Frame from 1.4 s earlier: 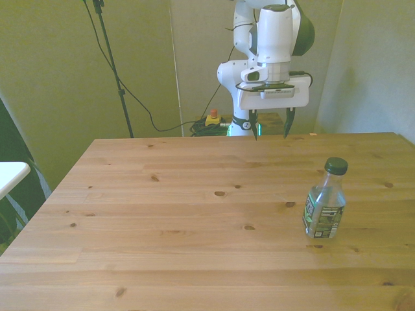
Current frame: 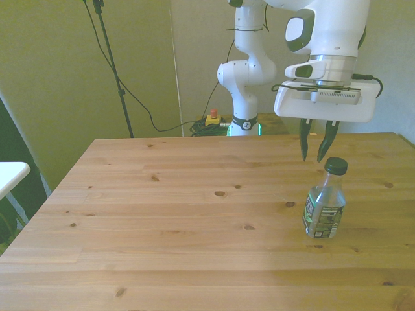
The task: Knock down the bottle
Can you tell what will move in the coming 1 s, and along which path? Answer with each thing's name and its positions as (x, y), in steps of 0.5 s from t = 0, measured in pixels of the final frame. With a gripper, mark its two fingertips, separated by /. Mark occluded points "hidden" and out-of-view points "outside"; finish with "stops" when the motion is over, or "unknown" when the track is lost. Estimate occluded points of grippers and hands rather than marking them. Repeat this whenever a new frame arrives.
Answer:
clear plastic bottle with green cap: (326, 203) (329, 207) (339, 263)
robot gripper: (304, 162)/(318, 163) (333, 180)/(335, 180) (344, 220)/(346, 220)

